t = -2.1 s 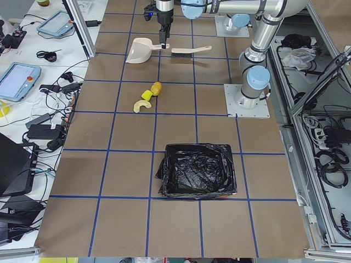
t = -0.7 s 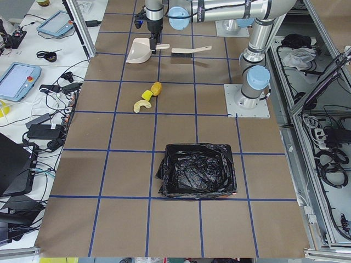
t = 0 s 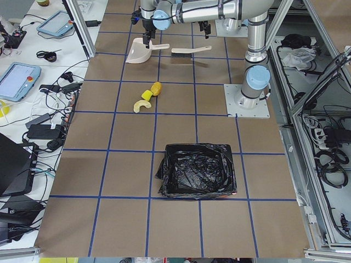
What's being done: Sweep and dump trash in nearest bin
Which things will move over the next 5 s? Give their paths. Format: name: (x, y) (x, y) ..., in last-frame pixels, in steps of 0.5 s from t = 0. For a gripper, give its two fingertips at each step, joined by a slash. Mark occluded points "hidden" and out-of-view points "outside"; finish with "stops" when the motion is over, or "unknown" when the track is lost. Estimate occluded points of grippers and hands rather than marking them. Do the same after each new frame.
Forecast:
beige dustpan: (142, 50) (142, 50) (142, 50) (142, 50) (142, 50) (142, 50) (142, 48) (141, 46) (135, 49) (124, 57) (113, 66)
beige hand brush with black bristles: (188, 52) (188, 52) (188, 52) (188, 52) (187, 54) (187, 55) (187, 52) (187, 50) (185, 48) (183, 48) (180, 48)
robot's left gripper: (148, 49)/(153, 39) (150, 46)/(155, 37) (152, 47)/(156, 38) (157, 49)/(162, 41) (161, 51)/(165, 44) (161, 50)/(164, 45) (162, 49)/(164, 45) (162, 49)/(164, 46) (157, 45)/(158, 42) (140, 56)/(142, 53) (133, 86)/(137, 82)
robot's right gripper: (206, 38)/(201, 31) (207, 49)/(203, 42) (207, 51)/(204, 45) (208, 53)/(205, 46) (207, 52)/(206, 48) (207, 52)/(206, 49) (207, 50)/(207, 48) (206, 49)/(206, 47) (205, 49)/(205, 47) (204, 49)/(204, 46) (195, 49)/(195, 47)

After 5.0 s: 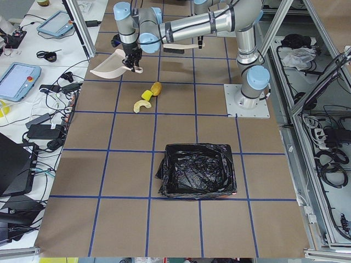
beige dustpan: (113, 66) (121, 87) (130, 108) (137, 124) (140, 126) stops
beige hand brush with black bristles: (180, 48) (173, 54) (166, 60) (160, 67) (161, 75) (163, 79) (164, 81) (160, 86) (157, 92) (156, 98) (156, 103)
yellow and green sponge: (147, 95) hidden hidden hidden hidden hidden hidden hidden hidden hidden (148, 114)
pale yellow crescent-shaped piece: (141, 105) (141, 105) (141, 105) (141, 105) (141, 105) (141, 105) (141, 105) (141, 105) (141, 109) (140, 115) (139, 121)
robot's left gripper: (133, 86)/(137, 82) (136, 117)/(141, 114) (136, 138)/(142, 136) (134, 143)/(141, 143) stops
robot's right gripper: (195, 49)/(195, 47) (181, 55)/(182, 53) (175, 68)/(176, 65) (176, 75)/(178, 72) (175, 85)/(177, 83) (179, 88)/(182, 86) (180, 92)/(183, 89) (177, 97)/(179, 95) (178, 99)/(179, 96) stops

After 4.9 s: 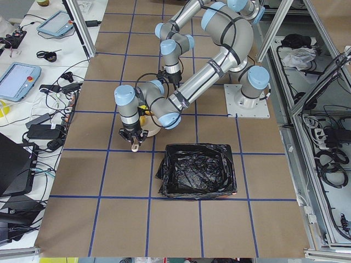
beige dustpan: (141, 127) (141, 127) (142, 126) (142, 126) (142, 126) (145, 124) (150, 126) (169, 145) (183, 160) (191, 170) (199, 180)
beige hand brush with black bristles: (156, 102) (155, 106) (156, 109) (157, 105) (159, 96) (167, 72) (174, 51) (182, 51) (185, 51) stops
yellow and green sponge: (148, 112) (146, 119) (146, 124) (146, 123) (145, 121) (149, 119) (155, 120) (168, 140) (179, 155) (188, 165) (198, 175)
pale yellow crescent-shaped piece: (139, 121) hidden hidden hidden hidden hidden hidden hidden (179, 158) (189, 168) (198, 177)
robot's left gripper: (134, 144)/(140, 145) (134, 144)/(140, 145) (135, 144)/(141, 145) (135, 144)/(142, 145) (135, 144)/(141, 144) (135, 142)/(142, 143) (145, 145)/(152, 145) (165, 164)/(173, 163) (197, 193)/(206, 191) (215, 201)/(223, 197) (223, 197)/(230, 192)
robot's right gripper: (179, 100)/(178, 98) (178, 100)/(177, 98) (179, 100)/(176, 98) (177, 97)/(174, 96) (173, 90)/(172, 88) (177, 68)/(177, 66) (194, 50)/(194, 48) (203, 48)/(203, 45) (205, 50)/(205, 47) stops

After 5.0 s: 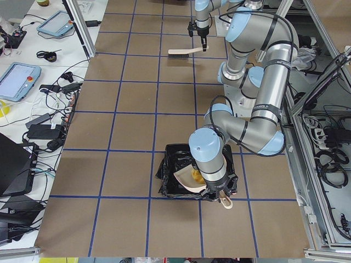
beige dustpan: (199, 180) (207, 179) (214, 178) (190, 168) (159, 145) (140, 121) (124, 98) (124, 79) (124, 61) (128, 53) (133, 52)
orange-yellow potato-shaped lump: hidden hidden (179, 161) (190, 184) (193, 185) stops
yellow and green sponge: (198, 175) (193, 168) (188, 162) hidden (188, 166) stops
pale yellow crescent-shaped piece: (199, 178) (189, 176) (180, 174) hidden (180, 172) stops
robot's left gripper: (223, 197)/(230, 192) (234, 193)/(241, 187) (241, 193)/(247, 186) (212, 180)/(219, 174) (174, 150)/(181, 146) (149, 117)/(155, 114) (147, 94)/(152, 91) (146, 73)/(149, 69) (148, 54)/(149, 50) (148, 47)/(150, 43) (152, 47)/(153, 44)
robot's right gripper: (203, 52)/(203, 49) (203, 52)/(203, 49) (203, 52)/(202, 48) (200, 51)/(199, 44) (194, 38)/(193, 30) (190, 17)/(188, 11) outside outside outside stops

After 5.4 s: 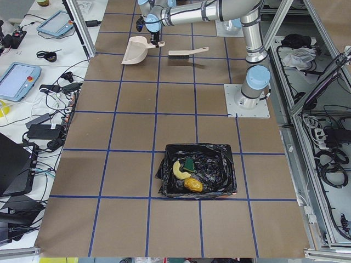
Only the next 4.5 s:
robot's left gripper: (157, 47)/(158, 44) (158, 48)/(159, 44) (158, 50)/(158, 46) (160, 48)/(161, 45) (161, 47)/(162, 38) (154, 46)/(155, 35) (150, 48)/(150, 37) (157, 53)/(158, 41) (162, 54)/(164, 42) (163, 53)/(165, 41)

